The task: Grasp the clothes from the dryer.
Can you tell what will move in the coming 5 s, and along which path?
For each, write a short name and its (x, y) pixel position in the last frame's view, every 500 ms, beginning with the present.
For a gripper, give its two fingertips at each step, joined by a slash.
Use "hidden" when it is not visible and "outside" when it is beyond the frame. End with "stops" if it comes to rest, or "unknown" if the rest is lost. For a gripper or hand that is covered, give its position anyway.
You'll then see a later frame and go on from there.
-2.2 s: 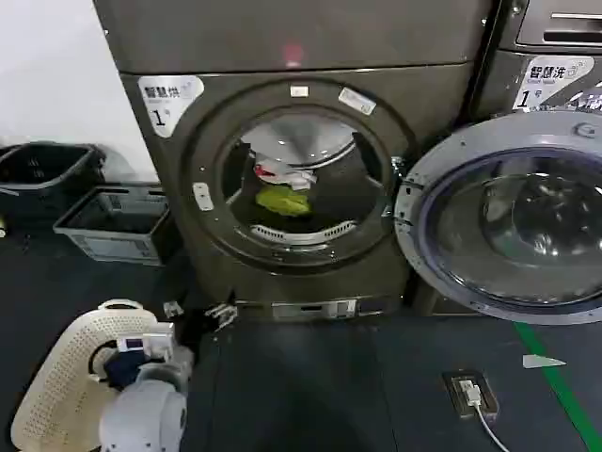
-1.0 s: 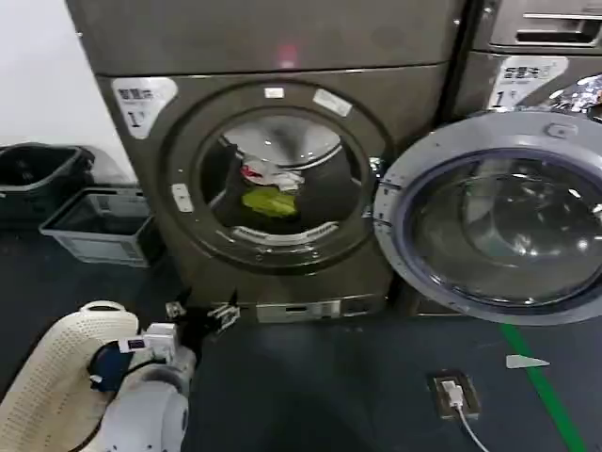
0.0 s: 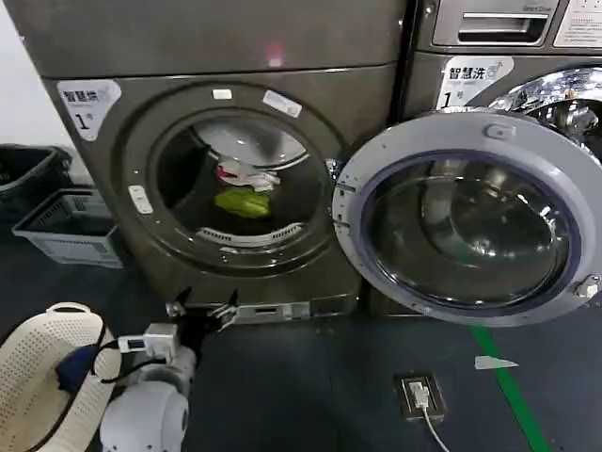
yellow-green cloth: (242, 202) (231, 202) (226, 202) (227, 205) (226, 209) (225, 215) (225, 221) (224, 228) (222, 236) (220, 244) (219, 253)

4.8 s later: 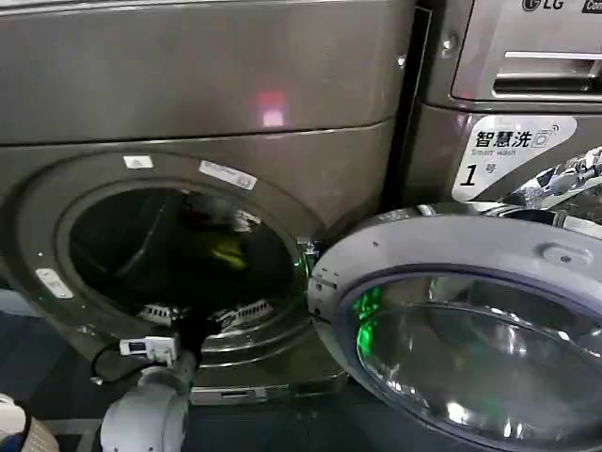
yellow-green cloth: (219, 250) (218, 259) (218, 269) (218, 271) stops
left gripper: (185, 296)/(232, 299) (186, 294)/(234, 298) (185, 294)/(233, 298) (189, 284)/(234, 289) (196, 265)/(235, 271) (194, 253)/(232, 261) (184, 251)/(223, 259) (171, 266)/(210, 274) (166, 279)/(204, 287) (178, 284)/(207, 291) (194, 282)/(208, 285)

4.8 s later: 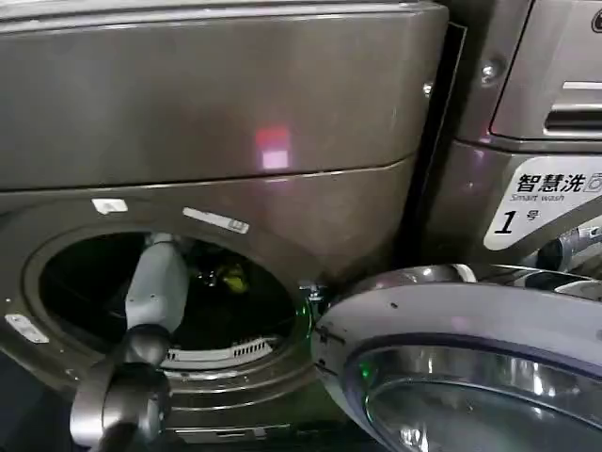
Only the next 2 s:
yellow-green cloth: (221, 275) (223, 272) (209, 250) (206, 249) (206, 256)
left gripper: (191, 283)/(209, 287) (198, 280)/(206, 282) (196, 249)/(203, 250) (202, 234)/(210, 236) (203, 237)/(211, 239)

